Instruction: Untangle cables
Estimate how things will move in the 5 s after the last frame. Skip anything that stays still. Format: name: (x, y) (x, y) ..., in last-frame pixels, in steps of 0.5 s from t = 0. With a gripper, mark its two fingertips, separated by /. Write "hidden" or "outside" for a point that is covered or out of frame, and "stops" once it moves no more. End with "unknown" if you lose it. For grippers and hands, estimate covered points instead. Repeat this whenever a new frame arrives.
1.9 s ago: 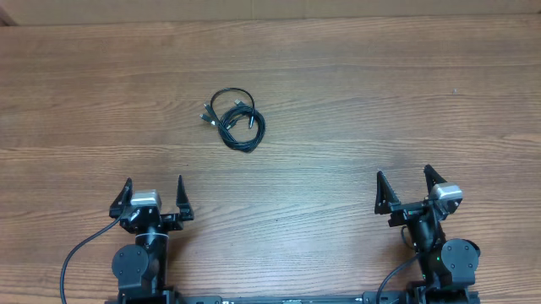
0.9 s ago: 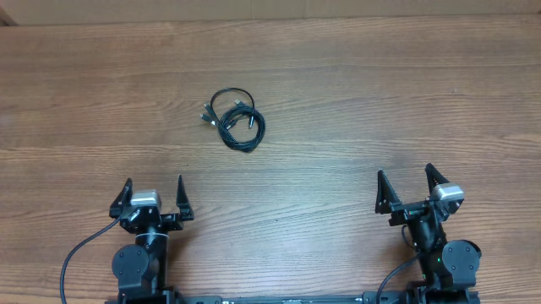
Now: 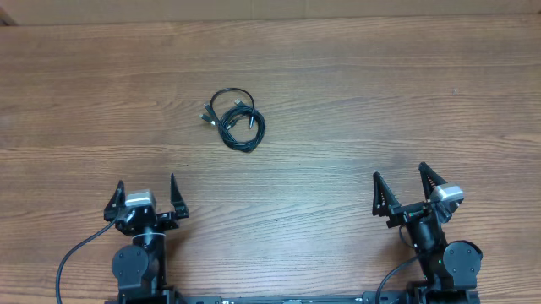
robot's left gripper: (125, 182)/(172, 175) (127, 182)/(173, 176) (166, 186)/(208, 194) (164, 201)/(208, 207) (201, 192)/(228, 184) (230, 193)/(230, 193) (210, 180)/(217, 176) (196, 169)/(210, 159) (208, 157)/(218, 149) (219, 141)/(232, 129) (230, 141)/(231, 141)
robot's right gripper: (378, 174)/(420, 164) (378, 174)/(420, 164) (366, 183)/(403, 171) (377, 173)/(417, 158) (336, 159)/(355, 153) (319, 177)/(319, 178) (294, 182)/(302, 185) (269, 182)/(298, 193) (270, 175)/(302, 188) stops

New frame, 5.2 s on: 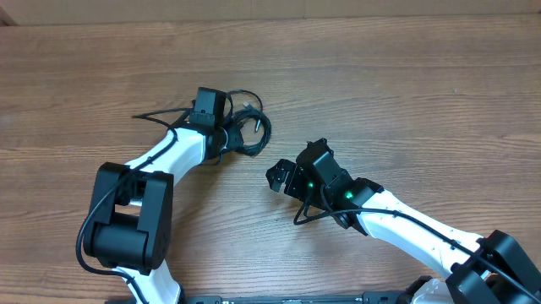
black coiled cable bundle: (245, 127) (249, 159) (254, 169) (260, 174) (265, 177) (270, 180) (272, 181) stops
robot's left gripper: (232, 144)/(233, 143) (228, 178)/(234, 178) (232, 179)/(235, 179) (237, 180)/(237, 180) (244, 182)/(244, 182) (248, 183)/(248, 183) (250, 184)/(250, 184) stops
robot's right gripper: (270, 175)/(302, 187) (277, 178)/(296, 185) (284, 175)/(295, 179) (287, 170)/(301, 176) (297, 171)/(308, 180) (297, 176)/(299, 178) (300, 175)/(300, 175) (319, 175)/(319, 175) (327, 169)/(335, 175) (325, 168)/(336, 178) (330, 175)/(330, 175)

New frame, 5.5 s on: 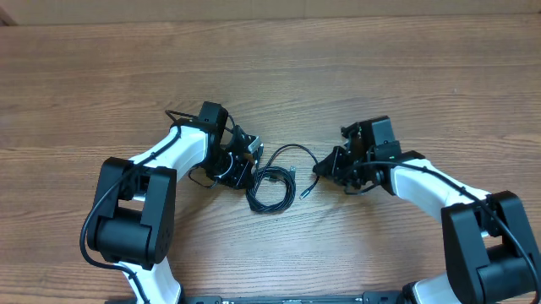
black coiled cable bundle: (276, 182) (276, 182) (276, 183) (281, 185) (286, 188) (289, 190) (288, 188) (287, 184) (266, 170) (255, 165) (254, 164)
robot's left gripper: (251, 185)/(253, 185) (251, 185)/(253, 185) (252, 185)/(253, 185) (262, 190)/(264, 191) (263, 191)/(264, 191) (263, 190)/(263, 191) (263, 190)/(263, 190) (263, 188)/(263, 188) (242, 174)/(243, 174) (231, 169)/(231, 169) (231, 169)/(231, 169)
robot's right gripper: (315, 171)/(315, 171) (310, 174)/(310, 174) (309, 175)/(309, 175) (312, 178)/(312, 178) (327, 178)/(327, 178) (347, 164)/(348, 165) (329, 146)/(334, 147) (319, 150)/(331, 151) (288, 167)/(300, 167) (262, 180)/(272, 182) (265, 179)/(266, 180)

